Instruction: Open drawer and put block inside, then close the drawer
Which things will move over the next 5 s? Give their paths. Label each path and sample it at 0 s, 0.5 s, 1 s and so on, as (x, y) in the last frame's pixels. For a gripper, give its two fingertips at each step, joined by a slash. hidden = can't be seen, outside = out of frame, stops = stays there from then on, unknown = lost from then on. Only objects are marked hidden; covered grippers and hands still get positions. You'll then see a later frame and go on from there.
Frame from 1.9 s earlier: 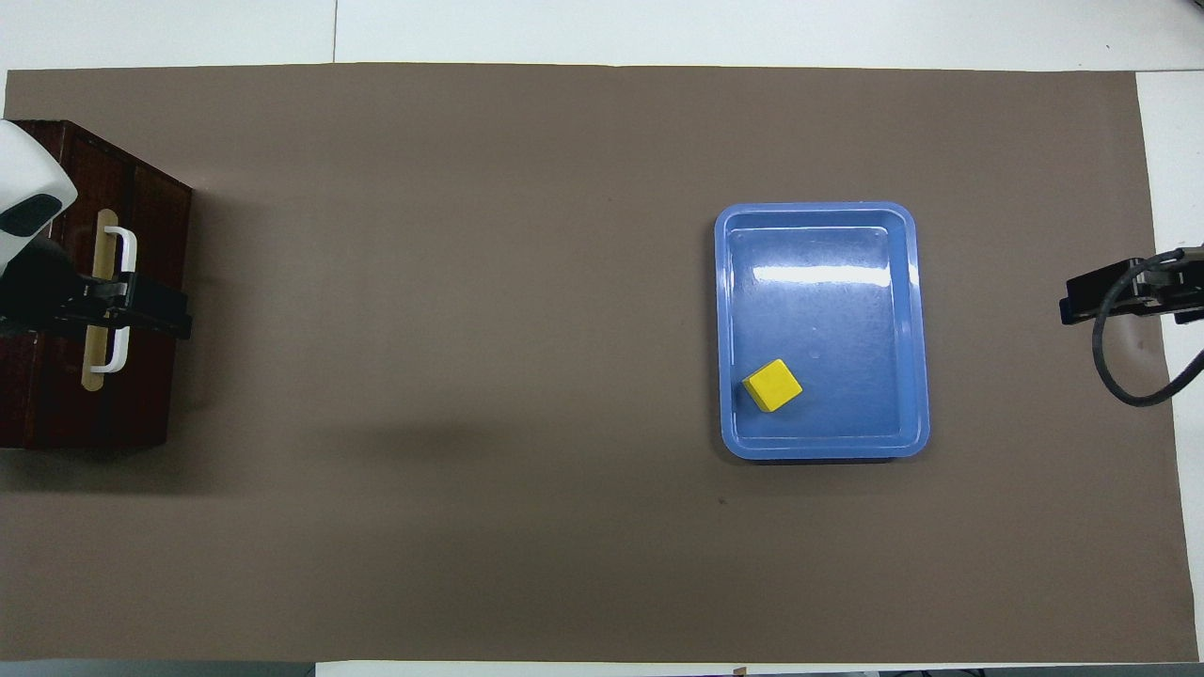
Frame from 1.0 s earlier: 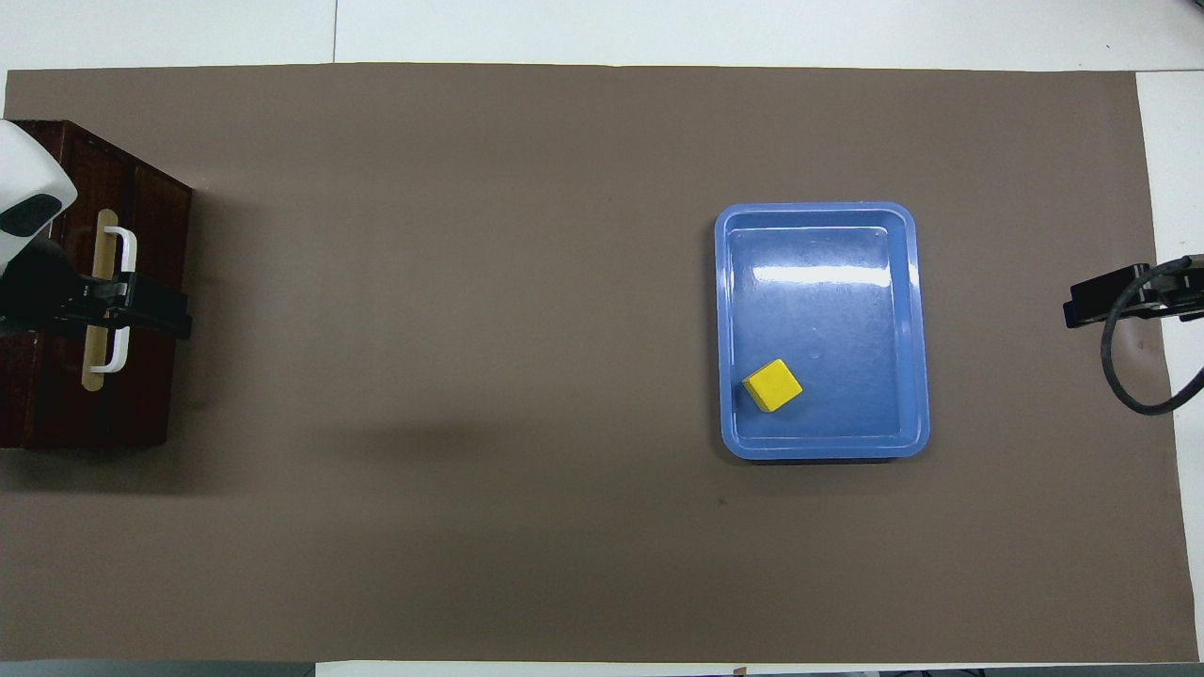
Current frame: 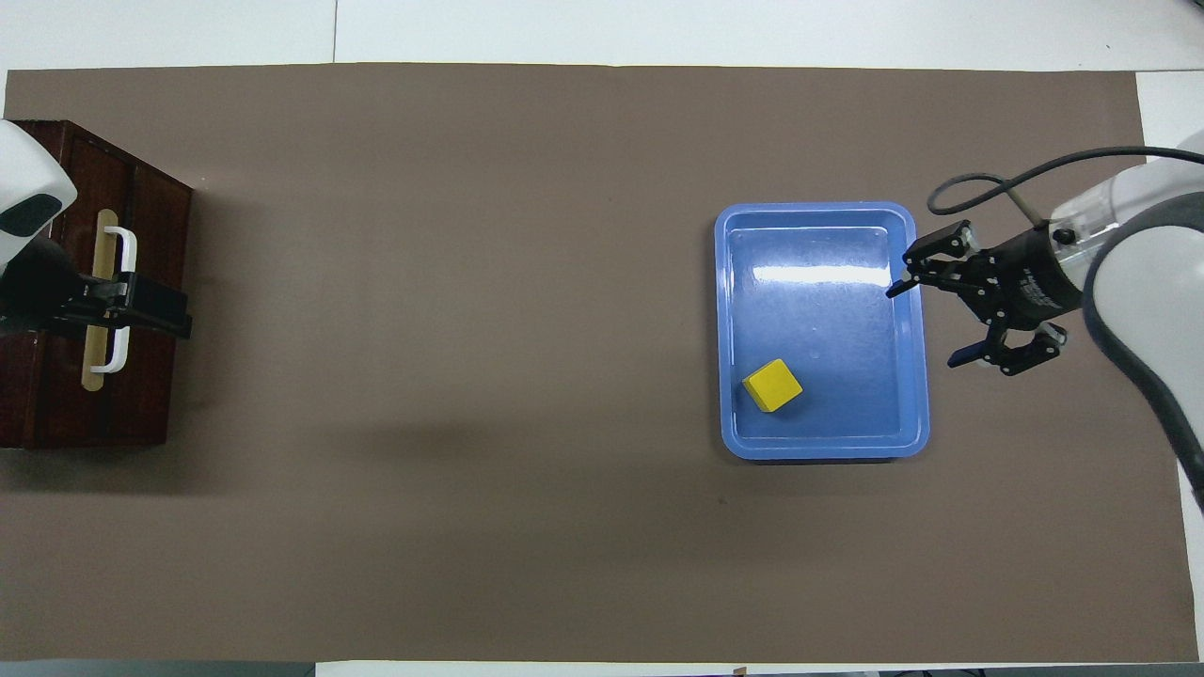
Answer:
wooden drawer with white handle: (72, 295) (72, 295) (72, 295) (72, 295) (72, 295) (86, 295) (113, 294) (130, 293) stops
robot's left gripper: (180, 327)/(81, 329) (171, 303)/(68, 303) (180, 273)/(81, 265) (178, 240)/(88, 225) (199, 265)/(115, 252) (223, 267)/(141, 254) (285, 275)/(207, 256) (285, 270)/(205, 250) (273, 250)/(181, 240) (287, 245)/(197, 281) (364, 244)/(303, 316)
robot's right gripper: (953, 356)/(894, 293) (845, 382)/(805, 314) (817, 376)/(788, 309) (805, 361)/(778, 297) (790, 376)/(753, 316) (797, 382)/(757, 325) (800, 393)/(759, 337) (813, 406)/(771, 351) (816, 421)/(772, 365) (809, 424)/(768, 368) (800, 419)/(760, 363)

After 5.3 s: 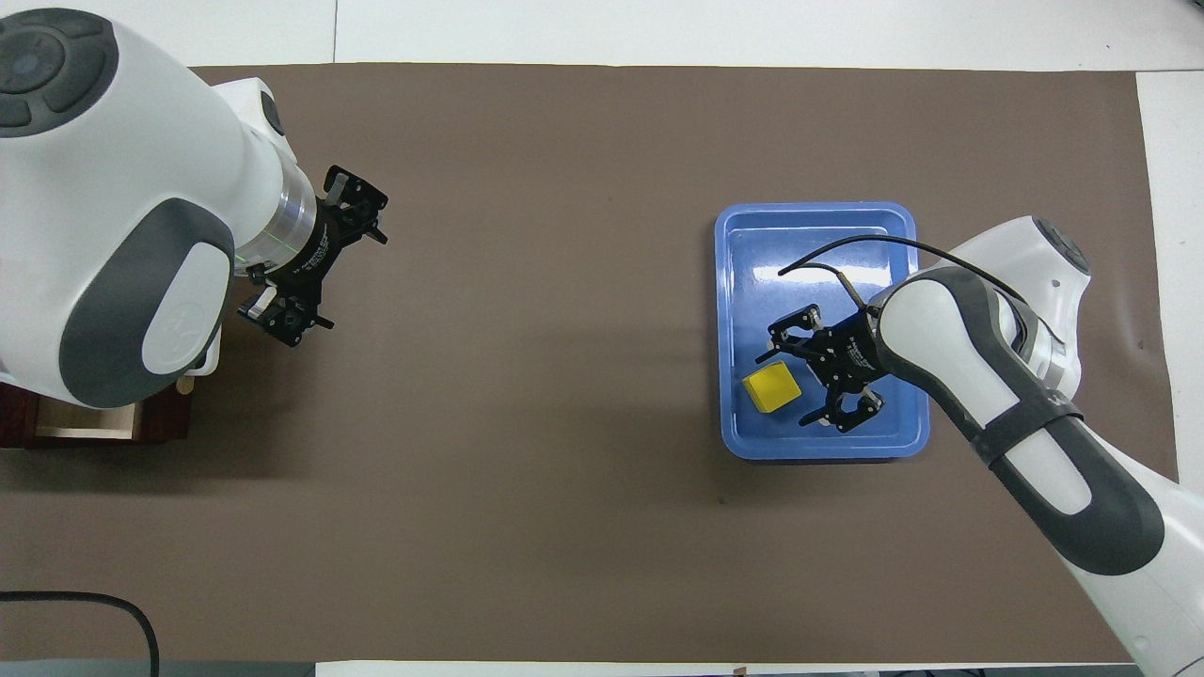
yellow block: (771, 385) (771, 385) (771, 385) (771, 385) (771, 386) (774, 361) (719, 313) (598, 288) (506, 311) stops
robot's left gripper: (373, 239)/(325, 317) (374, 247)/(328, 325) (369, 252)/(332, 334) (356, 252)/(343, 339) (357, 256)/(352, 343) (368, 260)/(365, 347) (370, 261)/(366, 348) (387, 261)/(384, 347) (420, 250)/(423, 334) (448, 256)/(453, 341) (477, 280)/(484, 364)
robot's right gripper: (800, 418)/(760, 362) (804, 410)/(766, 353) (805, 409)/(769, 350) (803, 413)/(767, 355) (800, 414)/(766, 360) (789, 390)/(770, 355) (779, 309)/(764, 264) (603, 312)/(594, 263) (514, 336)/(511, 286) stops

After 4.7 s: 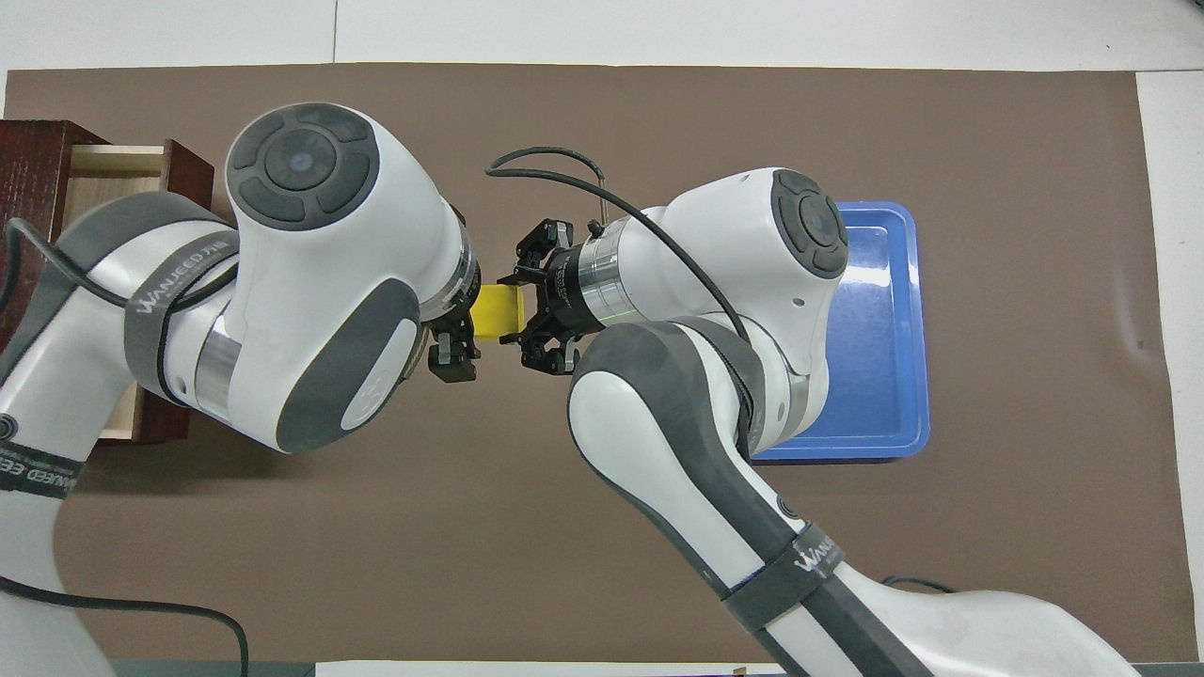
yellow block: (495, 310) (502, 307) (502, 312) (502, 312) (494, 310) (351, 260) (155, 242) (96, 238) (123, 269) (131, 288) (130, 291)
robot's left gripper: (463, 266)/(469, 350) (477, 283)/(484, 364) (478, 290)/(482, 339) (479, 291)/(483, 339) (470, 287)/(474, 335) (327, 235)/(326, 284) (122, 214)/(113, 265) (71, 210)/(63, 258) (109, 246)/(102, 291) (122, 267)/(115, 311) (104, 238)/(92, 315)
robot's right gripper: (509, 336)/(507, 287) (514, 332)/(512, 283) (514, 338)/(512, 289) (515, 341)/(513, 283) (558, 326)/(558, 242) (764, 293)/(741, 208) (932, 323)/(860, 269) (1131, 329)/(1029, 327) (1143, 340)/(1040, 348) (1142, 332)/(1040, 339) (1150, 329)/(1047, 336)

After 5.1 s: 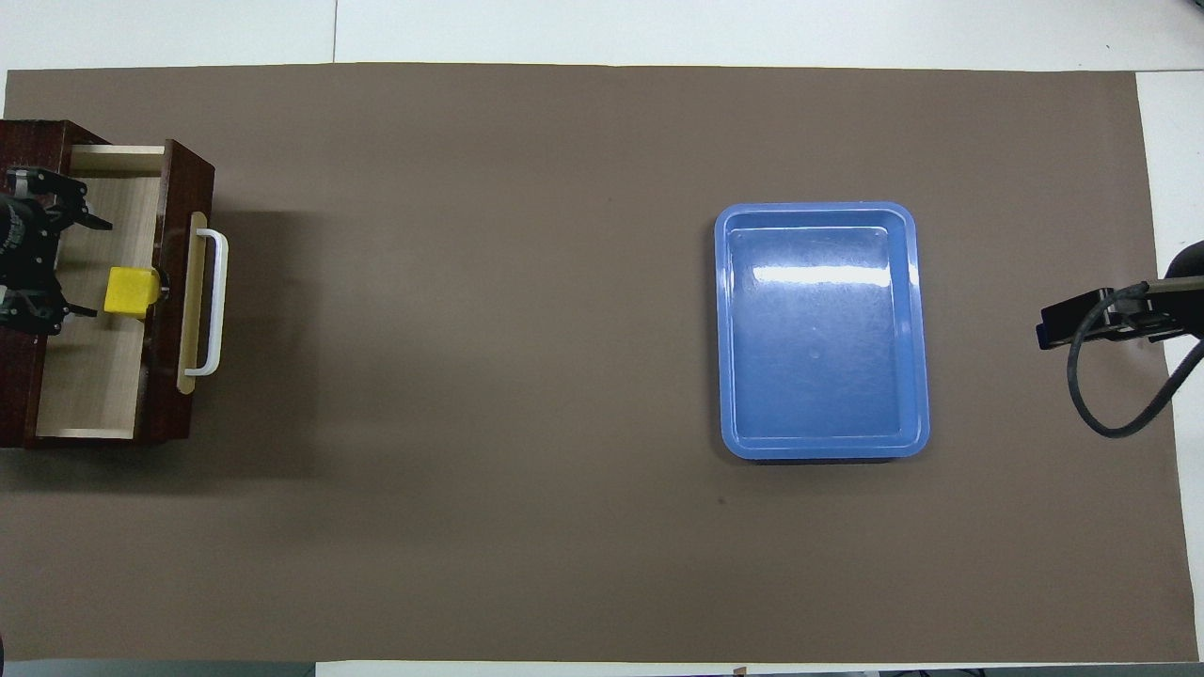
yellow block: (130, 292) (130, 292) hidden (92, 301) hidden hidden hidden hidden hidden hidden hidden
wooden drawer with white handle: (130, 293) (130, 293) (129, 293) (110, 295) (75, 295) stops
robot's left gripper: (92, 225)/(79, 306) (221, 233)/(198, 315) (207, 245)/(185, 320) (166, 244)/(146, 319) (106, 243)/(82, 318) (98, 239)/(72, 314) (193, 204)/(146, 284) (224, 275)/(128, 316) (203, 300)/(103, 314) (205, 306)/(105, 311) (207, 314)/(109, 309)

